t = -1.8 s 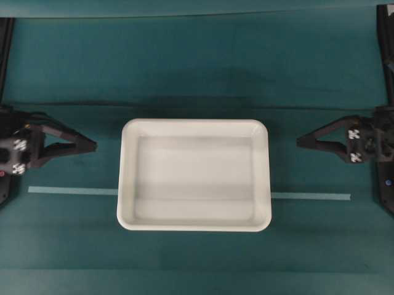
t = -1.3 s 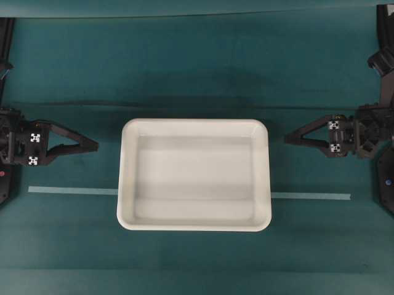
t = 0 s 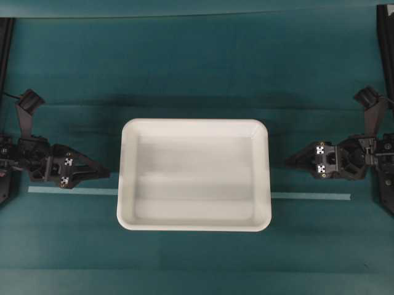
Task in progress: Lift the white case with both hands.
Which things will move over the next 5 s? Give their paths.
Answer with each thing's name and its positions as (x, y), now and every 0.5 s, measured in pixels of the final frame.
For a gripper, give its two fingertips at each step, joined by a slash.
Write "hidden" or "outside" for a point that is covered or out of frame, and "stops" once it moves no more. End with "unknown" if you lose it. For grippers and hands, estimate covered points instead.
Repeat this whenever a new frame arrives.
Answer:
white rectangular case: (195, 175) (195, 175) (195, 175) (194, 175) (194, 175) (194, 175) (195, 173) (196, 165) (196, 158) (202, 146) (206, 137)
robot's left gripper: (108, 169)/(117, 178) (115, 167)/(126, 174) (128, 169)/(139, 177) (128, 170)/(139, 178) (130, 175)/(132, 176) (130, 174)/(132, 176) (133, 170)/(136, 172) (129, 163)/(131, 164) (125, 154)/(127, 154) (122, 146)/(122, 146) (122, 136)/(123, 136)
robot's right gripper: (279, 161)/(294, 161) (270, 161)/(284, 161) (253, 167)/(268, 166) (254, 168)/(268, 168) (259, 172)/(262, 172) (258, 173)/(262, 174) (259, 171)/(262, 172) (262, 165)/(266, 166) (267, 160)/(270, 162) (284, 140)/(287, 143) (291, 135)/(294, 138)

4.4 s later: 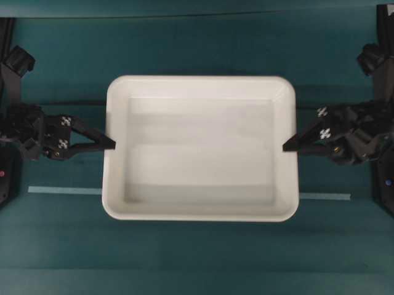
white rectangular case: (201, 148) (206, 139) (207, 127) (211, 114) (209, 109) (207, 115) (204, 139) (203, 152) (203, 165) (197, 169) (196, 170)
robot's left gripper: (122, 148)/(123, 148) (123, 139)/(123, 139) (115, 127)/(115, 126) (108, 111)/(108, 110) (104, 104)/(104, 103) (108, 111)/(108, 111) (119, 135)/(120, 135) (124, 152)/(126, 152) (128, 169)/(130, 169) (122, 173)/(125, 173) (123, 172)/(126, 172)
robot's right gripper: (279, 143)/(282, 146) (290, 136)/(293, 139) (298, 125)/(300, 128) (318, 104)/(318, 109) (318, 106)/(319, 110) (310, 116)/(311, 120) (287, 139)/(290, 141) (279, 150)/(282, 151) (272, 163)/(276, 164) (264, 168)/(269, 168) (262, 168)/(267, 169)

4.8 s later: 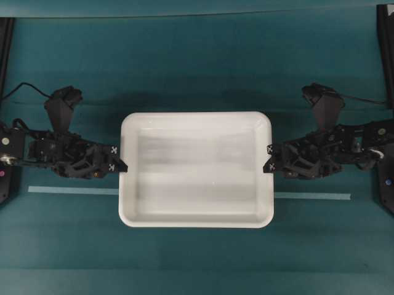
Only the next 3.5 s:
robot's left gripper: (123, 172)/(125, 173) (123, 171)/(126, 171) (122, 170)/(131, 170) (109, 169)/(135, 172) (110, 159)/(131, 159) (103, 141)/(112, 145) (98, 117)/(97, 140) (77, 100)/(71, 141)
robot's right gripper: (264, 168)/(269, 169) (262, 169)/(267, 169) (258, 170)/(277, 172) (251, 166)/(278, 169) (254, 157)/(279, 162) (261, 141)/(280, 147) (292, 127)/(297, 108) (317, 135)/(318, 94)

